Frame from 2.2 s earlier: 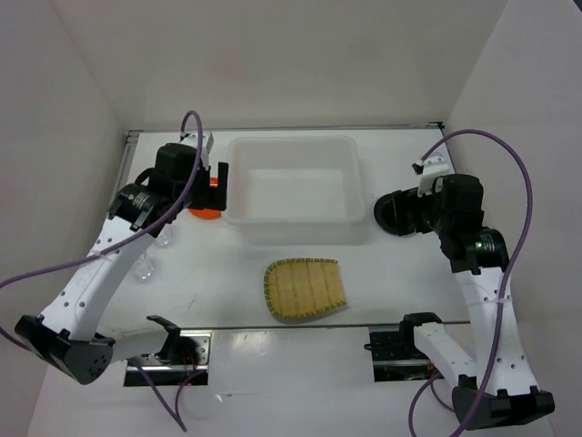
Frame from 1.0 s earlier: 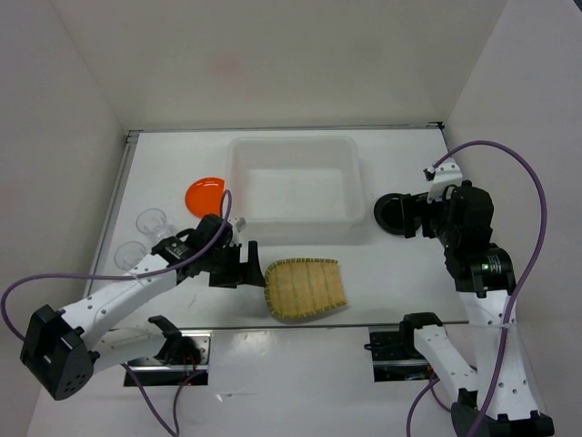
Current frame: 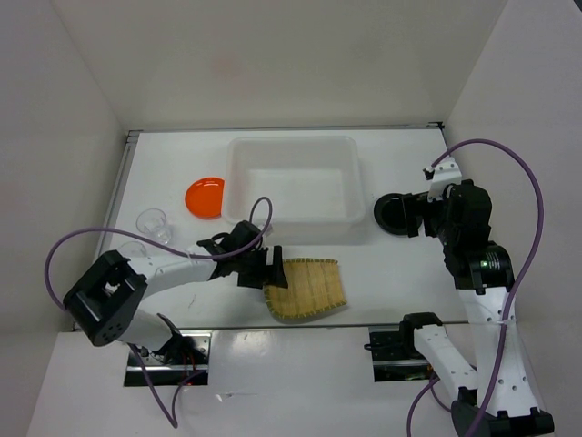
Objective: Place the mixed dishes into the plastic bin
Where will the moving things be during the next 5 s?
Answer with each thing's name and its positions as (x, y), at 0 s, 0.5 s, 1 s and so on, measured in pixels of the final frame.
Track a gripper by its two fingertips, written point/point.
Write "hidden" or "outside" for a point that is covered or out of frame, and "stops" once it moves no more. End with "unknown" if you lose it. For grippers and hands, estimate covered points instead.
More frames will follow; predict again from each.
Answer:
woven bamboo tray: (304, 289) (310, 292) (313, 279) (317, 206) (290, 172) (287, 189) stops
robot's left gripper: (263, 287)/(287, 286) (283, 288)/(286, 288) (277, 280)/(277, 280) (292, 192)/(292, 192) (266, 172)/(266, 172) (260, 183)/(260, 183) (251, 188)/(264, 185) (251, 149)/(278, 144) (258, 136)/(288, 132) (260, 144)/(292, 141) (251, 151)/(284, 149)
robot's right gripper: (412, 213)/(451, 205) (415, 217)/(453, 208) (415, 219)/(453, 210) (415, 219)/(453, 210) (416, 218)/(454, 209) (420, 216)/(458, 208) (422, 215)/(461, 208) (417, 216)/(454, 209) (405, 223)/(436, 218) (414, 214)/(440, 212) (406, 225)/(430, 225)

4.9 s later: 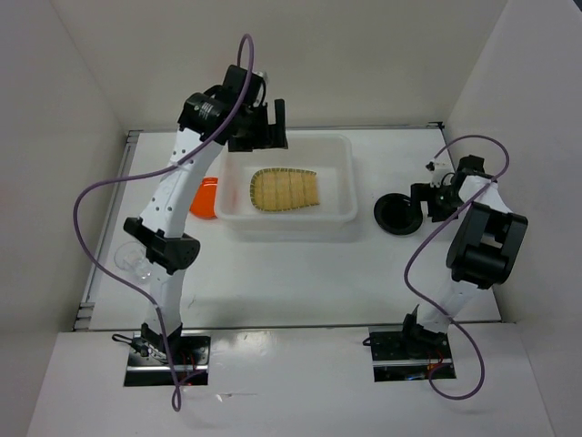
black plate: (397, 214) (397, 214) (394, 213) (384, 213) (384, 221) (387, 225) (387, 224) (382, 214) (387, 205) (379, 182) (338, 169)
robot's left gripper: (254, 149)/(286, 146) (242, 160)/(275, 158) (228, 183)/(262, 182) (226, 186)/(260, 183) (226, 186)/(260, 183) (227, 186)/(261, 184) (225, 183)/(258, 181) (225, 181)/(259, 179) (228, 178)/(261, 178) (228, 179)/(261, 178) (223, 182)/(256, 181)
robot's right gripper: (407, 221)/(432, 220) (405, 226)/(427, 228) (403, 219)/(416, 221) (403, 219)/(405, 219) (403, 221)/(403, 221) (410, 226)/(410, 226) (408, 225)/(408, 225) (401, 214)/(401, 214) (409, 203)/(409, 203) (407, 181)/(407, 181) (354, 160)/(354, 160)

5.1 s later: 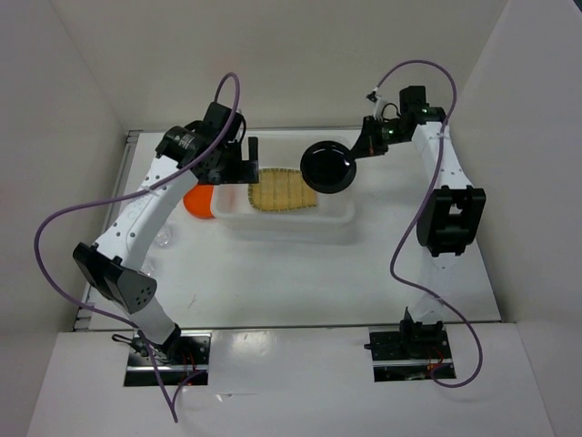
black plate: (328, 167) (292, 185) (280, 184) (276, 185) (276, 184) (276, 184) (276, 184) (276, 184) (278, 184) (282, 184) (284, 183)
orange plate: (206, 198) (206, 198) (206, 198) (206, 198) (206, 198) (206, 198) (206, 198) (206, 198) (209, 198) (213, 197) (201, 184)
translucent plastic bin: (284, 188) (284, 188) (285, 186) (286, 184) (286, 183) (286, 183) (286, 183) (286, 183) (289, 183) (294, 182) (296, 182)
robot's left gripper: (220, 182)/(254, 181) (210, 181)/(244, 178) (191, 180)/(225, 174) (178, 179)/(211, 172) (161, 138)/(194, 132) (153, 160)/(175, 149) (182, 181)/(197, 169) (186, 199)/(200, 188) (190, 198)/(201, 189) (197, 196)/(198, 196) (192, 187)/(192, 187)
robot's right gripper: (347, 157)/(347, 157) (306, 173)/(306, 173) (295, 172)/(295, 172) (280, 172)/(297, 166) (311, 114)/(336, 103) (341, 138)/(367, 127) (349, 141)/(376, 129) (350, 150)/(377, 137) (351, 149)/(378, 137) stops

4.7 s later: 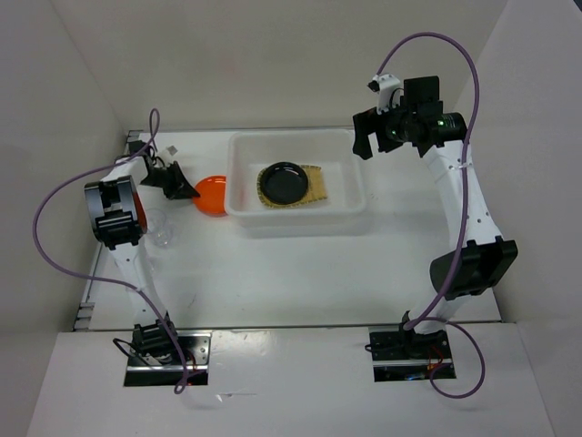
orange plate: (216, 195) (192, 177) (177, 143) (240, 136) (278, 158) (287, 166) (292, 171) (286, 171) (281, 169) (277, 173) (279, 181)
robot's left gripper: (199, 196)/(199, 196) (180, 179)/(180, 179) (149, 146)/(149, 146) (222, 138)/(222, 138) (264, 156)/(264, 156) (269, 166)/(269, 166) (274, 168)/(274, 168) (268, 171)/(268, 171) (263, 164)/(263, 164) (259, 170)/(259, 170) (258, 170)/(260, 169)
robot's right gripper: (354, 150)/(382, 137) (354, 152)/(382, 139) (356, 156)/(384, 143) (362, 168)/(390, 156) (372, 171)/(401, 160) (373, 171)/(401, 160) (376, 170)/(404, 160) stops

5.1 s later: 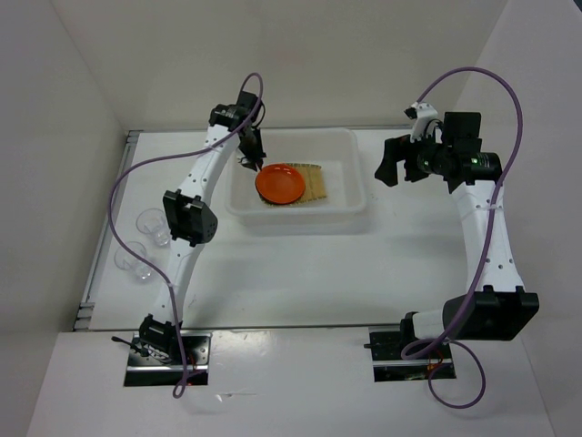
clear plastic cup: (155, 227) (155, 227) (155, 227) (155, 226) (155, 224) (155, 222) (157, 219) (197, 188) (236, 157) (252, 146) (254, 154)
robot's left gripper: (258, 170)/(261, 170) (246, 163)/(258, 161) (171, 184)/(187, 180) (142, 212)/(157, 206) (131, 225)/(143, 219) (138, 228)/(143, 225) (141, 223)/(141, 223) (147, 148)/(147, 148) (219, 134)/(219, 134) (242, 145)/(242, 145) (240, 155)/(240, 155)
robot's right gripper: (376, 174)/(404, 165) (375, 177)/(403, 168) (369, 187)/(394, 179) (366, 190)/(390, 182) (366, 192)/(389, 183) (366, 192)/(389, 183) (366, 192)/(389, 183) (366, 192)/(389, 183) (365, 193)/(389, 184) (367, 193)/(390, 183) (372, 191)/(397, 181)

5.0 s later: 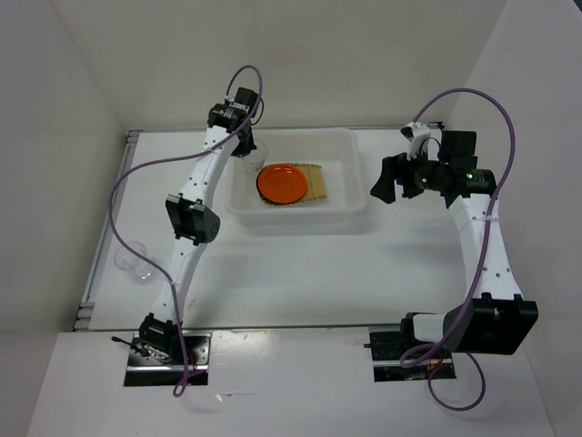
clear plastic cup: (135, 260) (135, 260) (135, 260) (135, 260) (135, 260) (135, 260) (135, 260) (135, 260) (141, 258) (141, 232) (139, 195)
robot's left gripper: (240, 156)/(240, 156) (242, 160)/(242, 160) (237, 161)/(250, 158) (195, 113)/(222, 103) (147, 204)/(174, 194) (133, 255)/(158, 235) (132, 252)/(156, 235) (141, 247)/(160, 233) (147, 252)/(163, 241) (153, 243)/(153, 243) (162, 144)/(162, 144)
robot's right gripper: (372, 191)/(397, 181) (372, 191)/(397, 181) (372, 192)/(397, 182) (371, 196)/(396, 186) (368, 202)/(390, 193) (366, 205)/(388, 198) stops

